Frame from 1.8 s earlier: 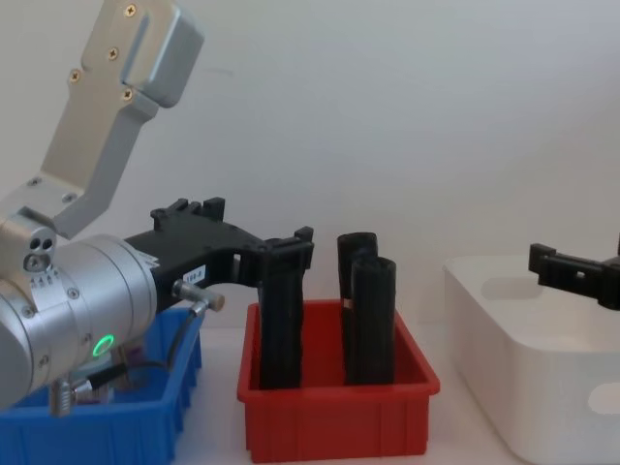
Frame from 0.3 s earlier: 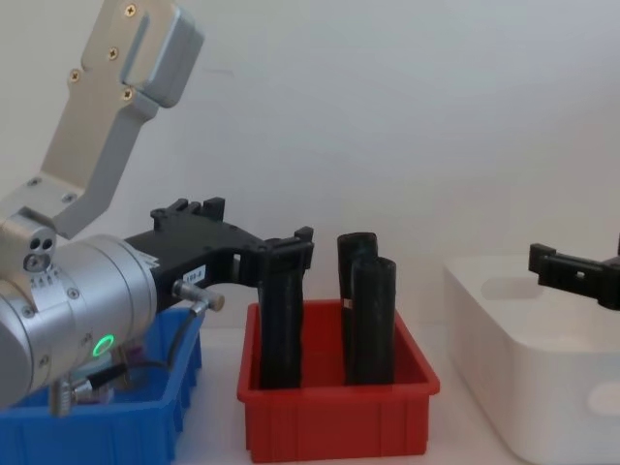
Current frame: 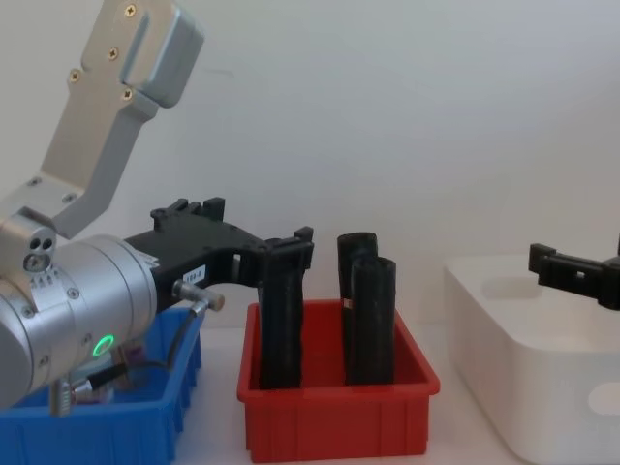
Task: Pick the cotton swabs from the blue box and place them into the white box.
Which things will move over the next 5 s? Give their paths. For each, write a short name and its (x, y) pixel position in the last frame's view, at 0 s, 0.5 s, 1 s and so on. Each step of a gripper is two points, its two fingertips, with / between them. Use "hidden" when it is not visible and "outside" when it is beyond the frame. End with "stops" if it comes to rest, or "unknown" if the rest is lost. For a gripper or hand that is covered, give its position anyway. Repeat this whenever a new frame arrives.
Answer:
cotton swab jar with light blue lid: (87, 387) (87, 387) (87, 387) (87, 387) (87, 387) (90, 388) (93, 389) (92, 389) (91, 389) (92, 389) (96, 378)
left gripper: (215, 207)/(305, 238) (211, 205)/(299, 235) (175, 222)/(258, 249) (95, 263)/(173, 281) (41, 307)/(119, 317) (48, 325)/(117, 333) (56, 344)/(115, 349) (49, 334)/(113, 340) (48, 327)/(114, 334) (60, 337)/(118, 343) (72, 333)/(124, 339)

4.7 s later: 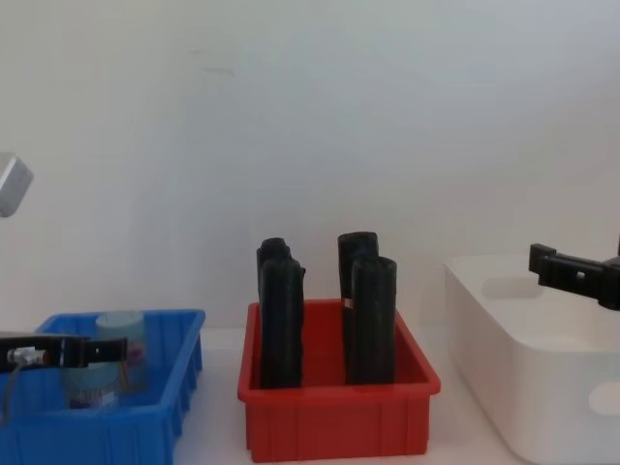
cotton swab jar with light blue lid: (92, 388) (99, 372) (107, 355) (120, 335) (161, 305) (201, 276) (232, 257) (244, 256) stops
left gripper: (68, 345)/(120, 350) (75, 326)/(126, 332) (82, 306)/(133, 314) (96, 284)/(145, 294) (139, 250)/(184, 260) (182, 215)/(224, 226) (214, 193)/(254, 203) (226, 189)/(266, 200) (229, 188)/(270, 199) stops
right gripper: (536, 258)/(618, 242) (536, 258)/(618, 242) (536, 258)/(618, 242) (536, 258)/(618, 242) (536, 258)/(618, 242) (536, 258)/(618, 242) (535, 258)/(618, 243) (508, 265)/(594, 246) (430, 286)/(514, 256) (338, 310)/(415, 267) (283, 307)/(353, 261)

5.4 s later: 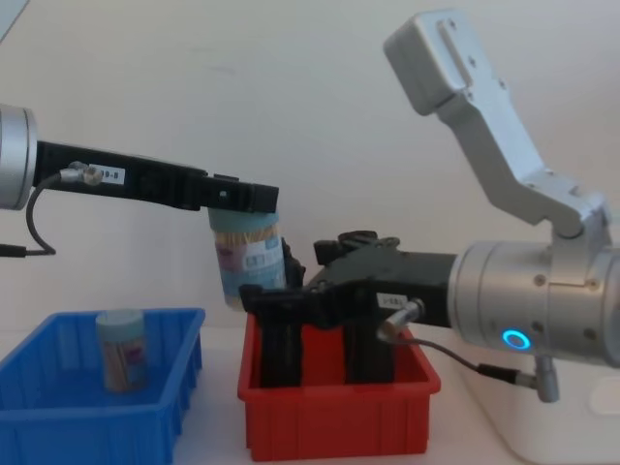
cotton swab jar with light blue lid: (249, 256) (249, 256) (244, 253) (248, 251) (291, 241) (370, 225) (473, 214) (595, 213) hidden (618, 235) (618, 294)
right gripper: (248, 298)/(323, 253) (220, 290)/(298, 249) (205, 283)/(281, 249) (213, 280)/(283, 248) (250, 273)/(325, 240) (328, 255)/(403, 229) (435, 239)/(498, 221) (558, 234)/(600, 219) (606, 236)/(618, 223) (609, 246)/(618, 233) (595, 268)/(618, 255)

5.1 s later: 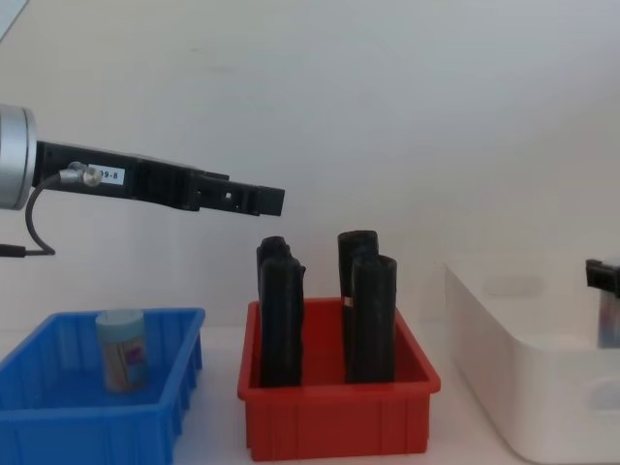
left gripper: (222, 186)/(278, 201) (222, 186)/(278, 201) (222, 186)/(278, 201) (222, 189)/(280, 206) (224, 199)/(287, 222) (224, 207)/(296, 236) (220, 207)/(302, 238) (218, 207)/(306, 239) stops
right gripper: (592, 273)/(618, 260) (594, 261)/(618, 248) (601, 243)/(618, 231) (616, 220)/(618, 209) (599, 228)/(618, 217) (572, 242)/(618, 229) (552, 251)/(618, 236) (536, 258)/(618, 242) (536, 258)/(618, 242) (532, 263)/(618, 247) (511, 270)/(592, 251)

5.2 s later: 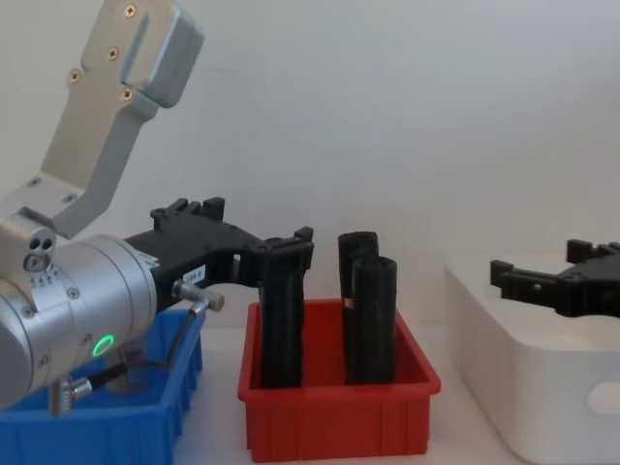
black garbage bag roll: (373, 331) (373, 331) (373, 331) (373, 331) (373, 331) (373, 320) (374, 301) (389, 240) (432, 206) (482, 188) (534, 227)
right gripper: (497, 273)/(574, 252) (443, 282)/(508, 256) (389, 291)/(449, 259) (365, 296)/(421, 266) (349, 300)/(401, 275) (346, 288)/(394, 266) (354, 264)/(398, 247) (374, 199)/(419, 189) (417, 161)/(465, 154) (467, 140)/(517, 134) (517, 176)/(569, 171)

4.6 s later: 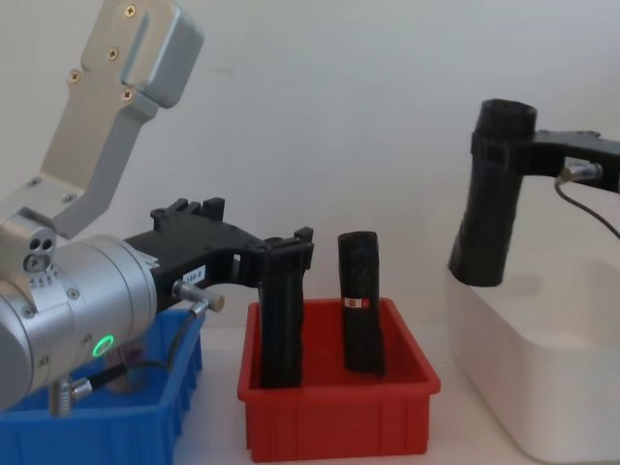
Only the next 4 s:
black garbage bag roll: (493, 193) (544, 235) (562, 307) (564, 342) (557, 347) stops
right gripper: (478, 145)/(529, 139) (527, 184)/(579, 179) (542, 218)/(595, 212) (543, 230)/(609, 222) (541, 225)/(616, 217) (542, 221)/(616, 212) stops

